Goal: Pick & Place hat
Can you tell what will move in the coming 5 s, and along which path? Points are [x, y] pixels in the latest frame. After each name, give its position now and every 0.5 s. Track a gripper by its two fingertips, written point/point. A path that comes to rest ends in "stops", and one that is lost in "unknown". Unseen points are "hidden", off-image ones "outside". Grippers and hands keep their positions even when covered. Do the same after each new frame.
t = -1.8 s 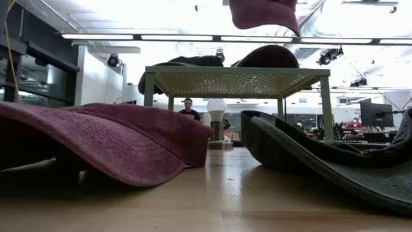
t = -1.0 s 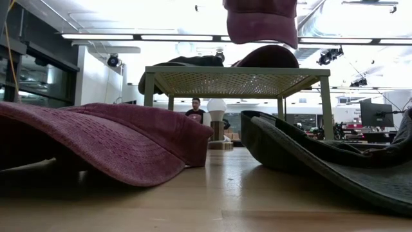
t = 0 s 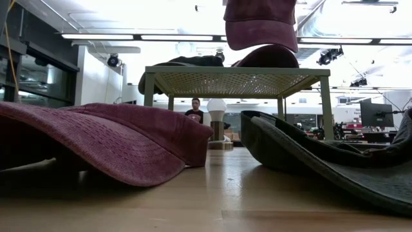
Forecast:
maroon baseball cap: [261, 19] [257, 24] [259, 28] [259, 34] [259, 46] [259, 52] stops
dark gray baseball cap: [182, 70] [180, 70] [178, 71] [178, 71] [172, 75] stops
robot's left gripper: outside outside outside outside outside outside [165, 32]/[167, 29] [165, 52]/[167, 48] [143, 51]/[147, 43] [146, 72]/[151, 62] [137, 79]/[144, 67]
robot's right gripper: outside outside outside [255, 5]/[258, 9] [252, 2]/[257, 10] outside outside outside outside stops

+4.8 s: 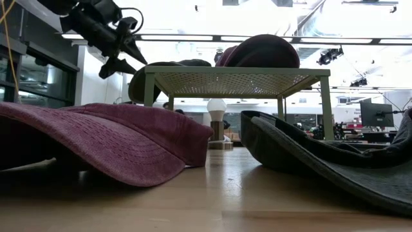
dark gray baseball cap: [169, 77] [169, 77] [169, 77] [169, 77] [170, 73] [171, 70] [171, 66] [169, 62] [167, 56] [167, 50] [165, 40]
robot's left gripper: [142, 73]/[148, 63] [141, 92]/[150, 75] [143, 93]/[148, 73] [144, 95]/[149, 75] [145, 93]/[150, 71] [149, 80]/[151, 65] [149, 74]/[150, 72] [156, 66]/[156, 66] [162, 57]/[162, 57] [167, 33]/[167, 33] [164, 6]/[164, 6]

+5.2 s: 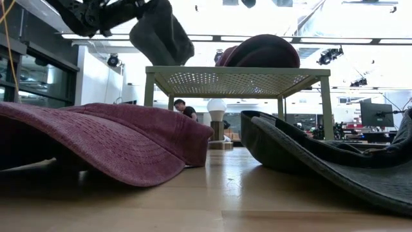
dark gray baseball cap: [162, 33] [163, 12] [171, 6] [181, 4] [189, 2] [189, 7] [214, 1] [221, 1] [229, 1] [230, 2] [219, 2]

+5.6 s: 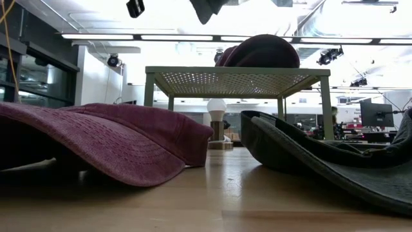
maroon baseball cap: [259, 52] [259, 52] [259, 52] [260, 52] [263, 52] [267, 52] stops
maroon baseball cap: [265, 59] [265, 59] [265, 59] [265, 59] [268, 59] [272, 59] stops
dark gray baseball cap: [206, 2] [189, 20] [182, 43] [183, 57] [186, 64] [188, 65] [189, 65] [190, 65] [186, 69] stops
robot's left gripper: outside outside [148, 24]/[148, 23] [152, 46]/[152, 46] [156, 64]/[156, 64] [157, 63]/[157, 61] [160, 61]/[160, 60] [160, 65]/[160, 64] [156, 79]/[158, 67] [156, 80]/[159, 61] [149, 83]/[152, 63]

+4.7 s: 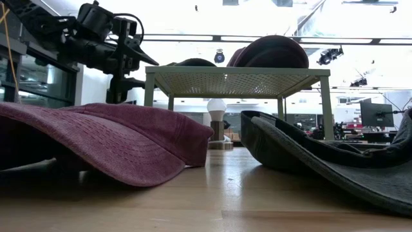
dark gray baseball cap: [183, 72] [183, 72] [183, 72] [183, 72] [183, 72] [183, 72] [183, 72] [182, 67] [181, 45] [188, 33] [195, 21]
robot's left gripper: [155, 83]/[158, 63] [140, 85]/[144, 65] [133, 85]/[137, 66] [125, 95]/[129, 77] [124, 95]/[129, 77] [125, 96]/[129, 78] [125, 96]/[129, 78] [126, 95]/[130, 78] [132, 88]/[136, 69] [141, 68]/[143, 49] [151, 4]/outside
robot's right gripper: outside outside [218, 4]/[217, 6] [204, 52]/[204, 47] [204, 59]/[204, 54] [204, 65]/[204, 61] [205, 63]/[205, 61] [201, 51]/[201, 51] [207, 25]/[207, 25] [215, 1]/[215, 1] outside

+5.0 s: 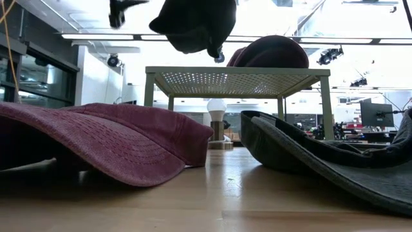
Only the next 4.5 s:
dark gray baseball cap: [195, 21] [195, 10] [198, 4] [195, 3] [192, 2] [191, 1] [192, 1] [186, 2] [185, 3] [182, 25]
robot's left gripper: [151, 4]/outside outside [179, 11]/outside [187, 18]/[184, 2] [189, 25]/[187, 10] [190, 28]/[189, 12] [190, 18]/[188, 2] [189, 11]/[187, 3] [186, 1]/[186, 0] [184, 3]/[184, 3]

